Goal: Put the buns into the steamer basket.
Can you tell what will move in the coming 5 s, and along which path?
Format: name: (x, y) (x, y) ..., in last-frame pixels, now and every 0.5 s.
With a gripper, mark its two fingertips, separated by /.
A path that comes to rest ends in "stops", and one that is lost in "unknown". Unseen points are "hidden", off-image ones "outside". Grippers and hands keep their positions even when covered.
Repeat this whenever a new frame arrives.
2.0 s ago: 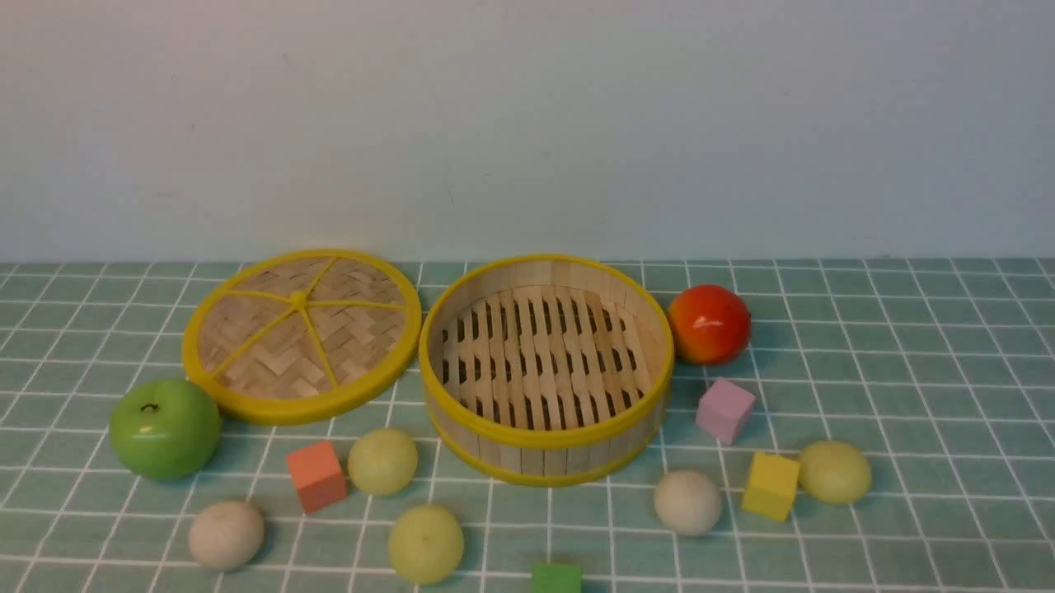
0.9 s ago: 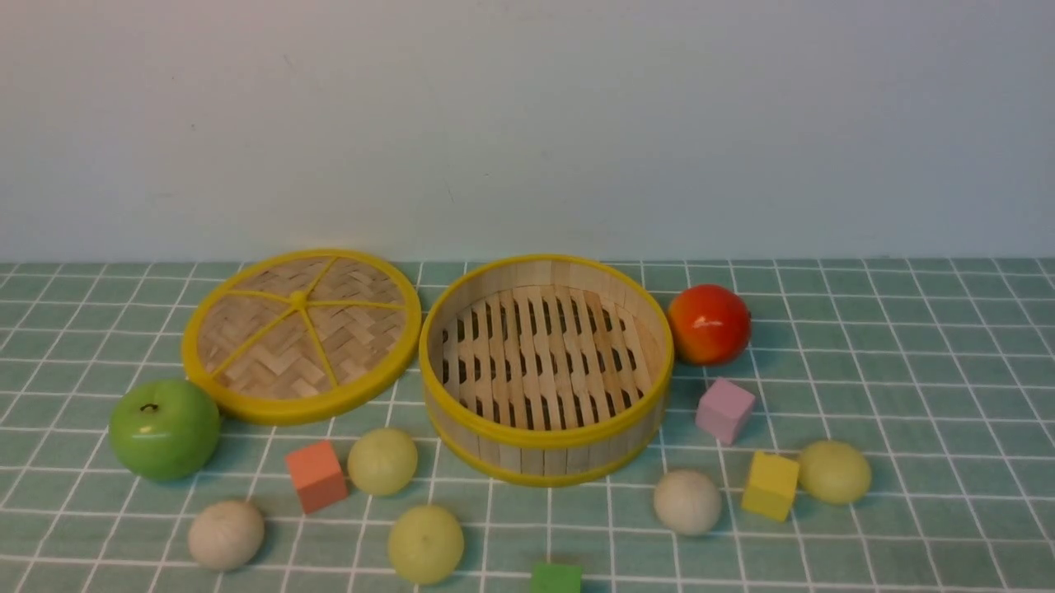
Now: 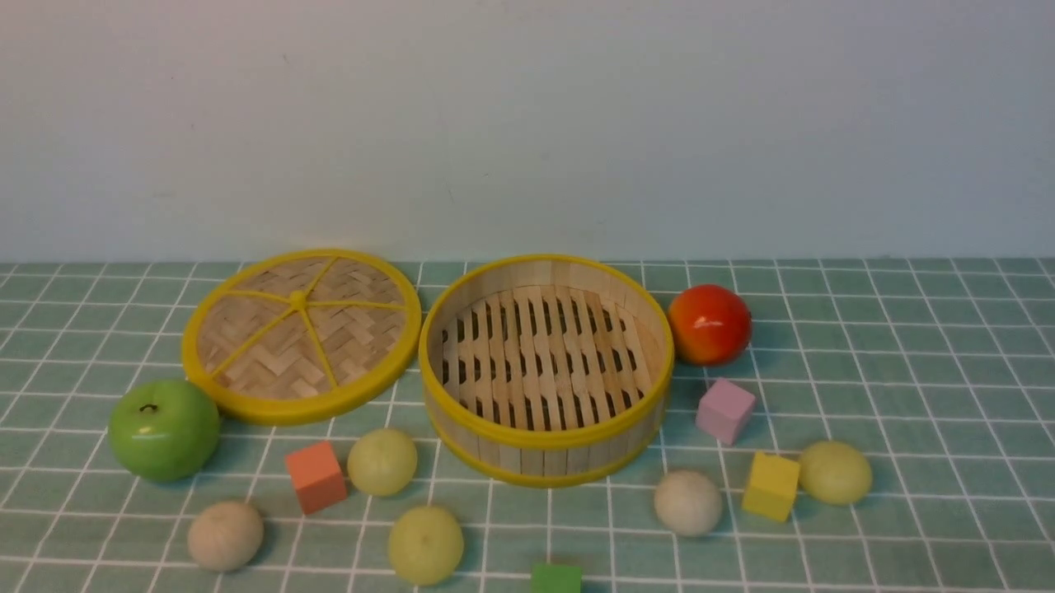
white bun: (226, 535) (226, 535) (226, 535) (226, 535) (226, 535) (226, 535) (226, 535) (226, 535) (294, 427) (400, 291) (466, 321)
robot's left gripper: outside outside outside/(22, 479) (133, 567)/(177, 552) (166, 520)/(205, 508) (196, 509)/(240, 501) (204, 517)/(245, 508) (226, 524)/(238, 521) (227, 434)/(228, 434) (418, 260)/(420, 260) (464, 314)/(467, 314)

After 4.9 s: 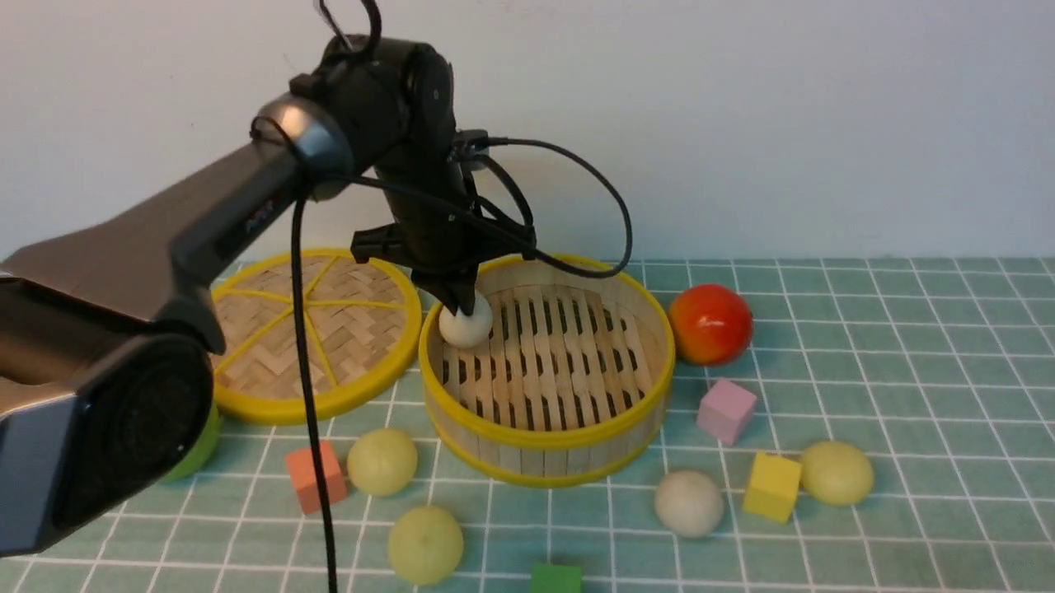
yellow bun: (382, 461) (382, 461) (382, 461) (382, 461) (382, 461) (382, 463) (390, 419) (433, 387) (489, 381) (483, 388) (481, 390)
robot's left gripper: (465, 306)/(467, 306) (441, 294)/(480, 292) (257, 203)/(334, 197) (330, 438)/(373, 439) (357, 428)/(390, 428) (363, 452)/(395, 452) (382, 415)/(383, 415) (435, 313)/(435, 313) (489, 381)/(496, 381) (436, 295)/(503, 297) (358, 509)/(423, 510)

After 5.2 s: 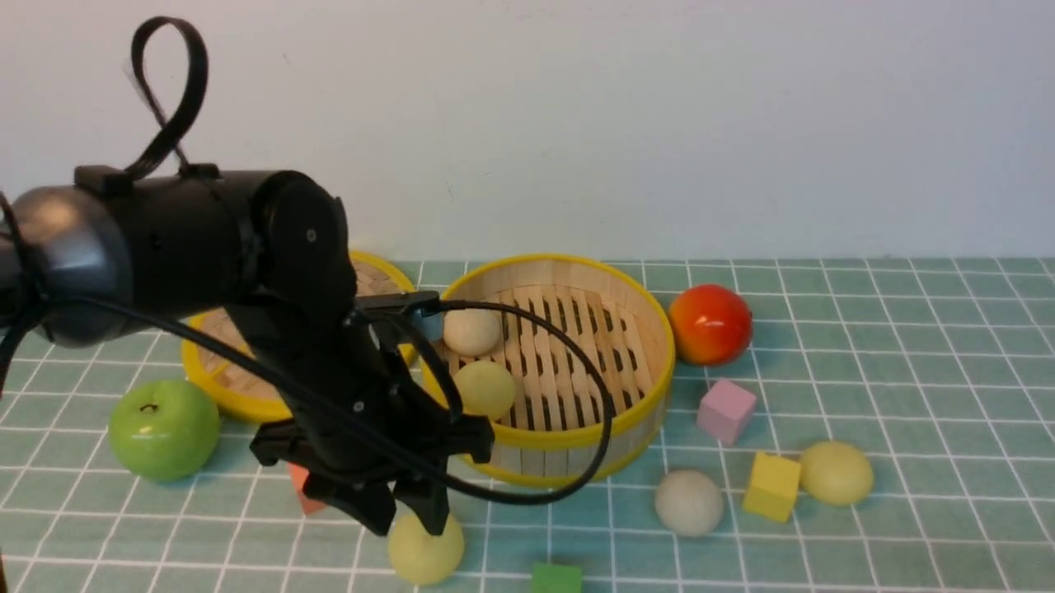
yellow bun: (425, 544) (425, 544) (424, 549) (431, 532) (477, 441) (579, 355) (578, 394) stops
robot's left gripper: (388, 519)/(439, 519) (389, 513)/(426, 517) (414, 540)/(449, 543) (423, 536)/(442, 540) (472, 398)/(472, 398) (585, 345)/(586, 345) (528, 354)/(572, 355) (127, 151)/(177, 152) (8, 582)/(8, 582) outside outside

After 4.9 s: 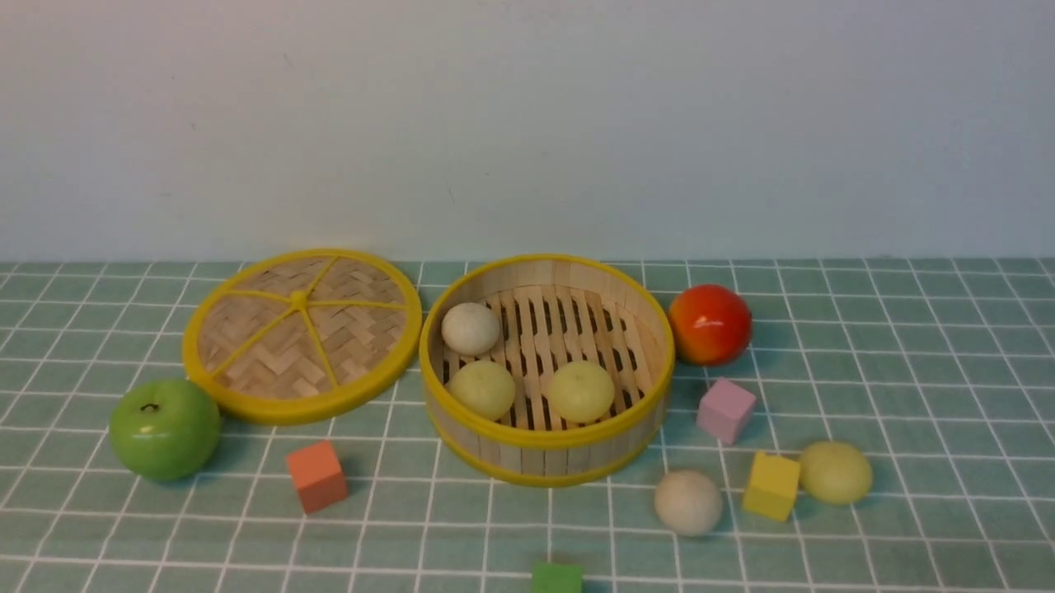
yellow bun: (834, 473) (834, 473) (834, 473) (834, 473) (834, 473) (834, 473) (834, 473) (835, 473) (837, 475) (819, 400) (767, 345)
robot's right gripper: outside outside outside outside outside outside (1027, 410)/outside (847, 419)/(881, 416) (813, 447)/(844, 446) (831, 455)/(833, 455) (675, 259)/(677, 259)

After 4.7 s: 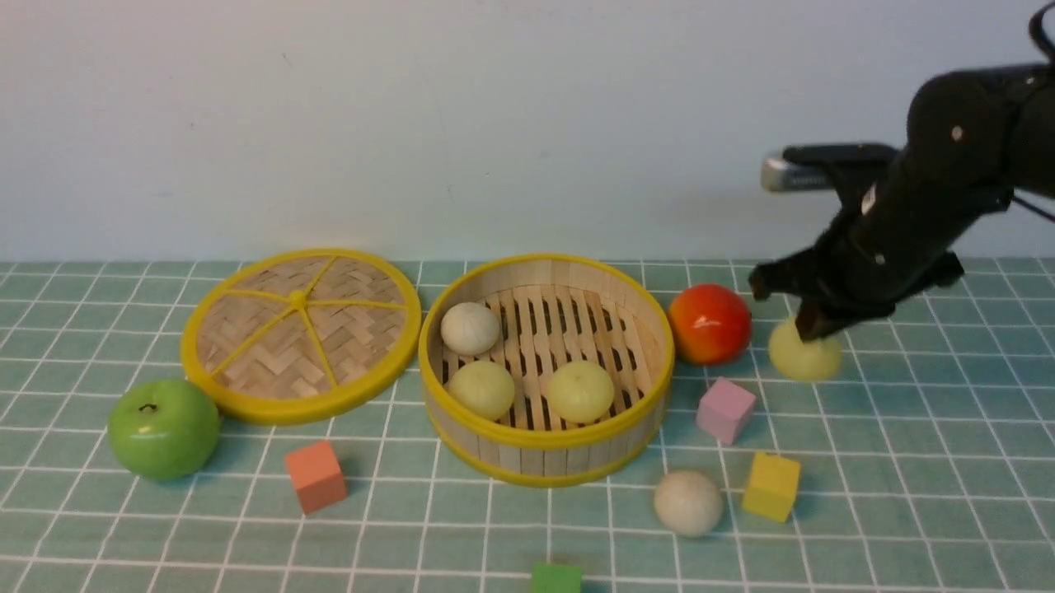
yellow bun: (806, 349) (740, 343) (674, 336) (608, 329) (617, 336) stops
white bun: (687, 502) (687, 502) (687, 502) (687, 502) (687, 502) (687, 502) (687, 502) (676, 459) (622, 371) (549, 304) (540, 330)
robot's right gripper: (805, 338)/(807, 338) (639, 290)/(641, 290) (612, 306)/(614, 306) (612, 312)/(617, 313) (630, 315)/(677, 312) (659, 484)/(692, 478) (671, 486)/(701, 480) (681, 487)/(687, 486) (622, 279)/(625, 279) (542, 311)/(545, 311) (548, 280)/(601, 275)

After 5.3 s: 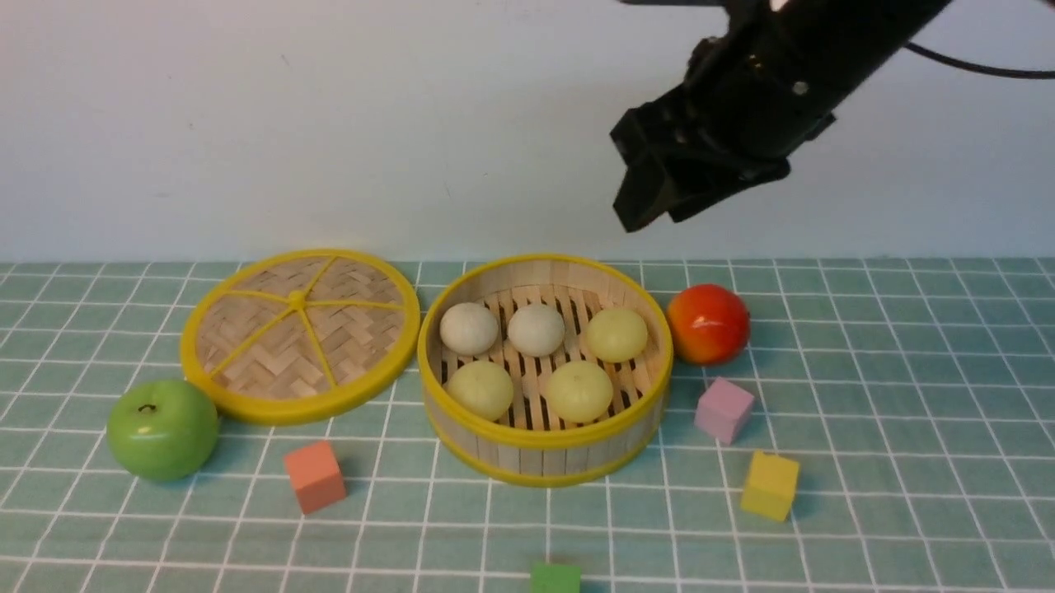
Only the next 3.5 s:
robot's right gripper: (624, 209)/(669, 203) (860, 451)/(860, 451) (963, 375)/(963, 375) outside outside stops

